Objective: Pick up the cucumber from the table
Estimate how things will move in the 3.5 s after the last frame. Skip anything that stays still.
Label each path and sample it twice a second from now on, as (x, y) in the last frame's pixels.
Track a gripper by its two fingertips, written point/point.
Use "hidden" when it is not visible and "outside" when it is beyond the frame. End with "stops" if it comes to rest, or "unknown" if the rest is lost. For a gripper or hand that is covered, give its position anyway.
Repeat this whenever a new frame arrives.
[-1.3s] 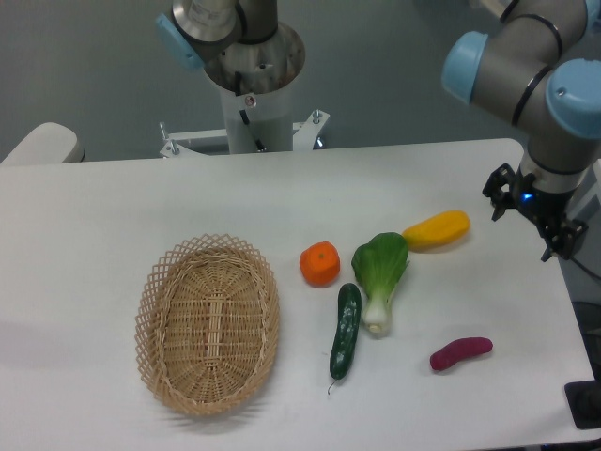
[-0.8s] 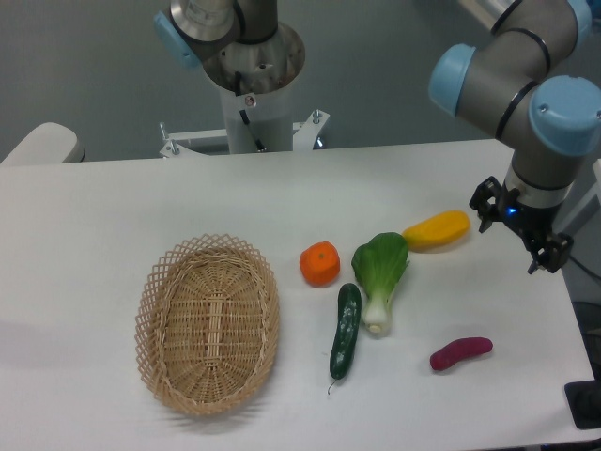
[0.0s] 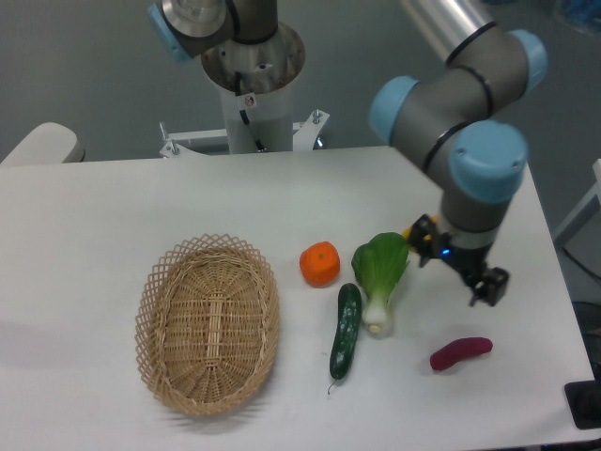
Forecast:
dark green cucumber: (346, 331) (346, 331) (346, 331) (346, 331) (349, 332) (360, 333) (391, 309) (434, 267)
gripper: (473, 300)/(426, 265) (407, 320)/(357, 296) (382, 334)/(332, 317) (373, 343)/(325, 325) (359, 341)/(339, 334) (363, 346)/(356, 343) (392, 316)/(384, 311) (437, 267)/(429, 261)

